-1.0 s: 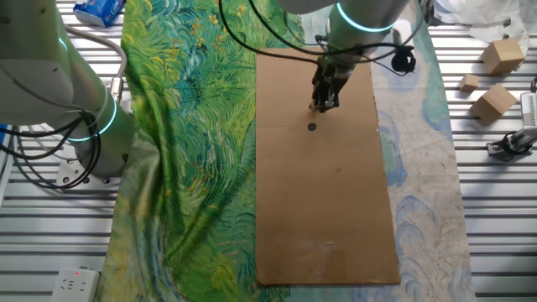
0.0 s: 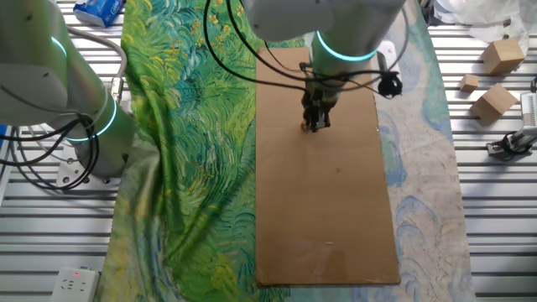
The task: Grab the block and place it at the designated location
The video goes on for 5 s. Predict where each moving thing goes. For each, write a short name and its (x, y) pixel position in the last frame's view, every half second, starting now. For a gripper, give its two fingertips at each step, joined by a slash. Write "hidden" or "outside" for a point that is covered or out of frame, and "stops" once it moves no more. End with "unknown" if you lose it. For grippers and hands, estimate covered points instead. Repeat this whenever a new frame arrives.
gripper: (307, 119)/(308, 127) (308, 120)/(308, 129) (311, 121)/(312, 129) (311, 121)/(312, 129) (311, 119)/(314, 135) (313, 110)/(318, 140) (323, 102)/(330, 134) (330, 100)/(333, 124) (336, 91)/(337, 103) (333, 91)/(333, 91) (332, 89)/(332, 89)

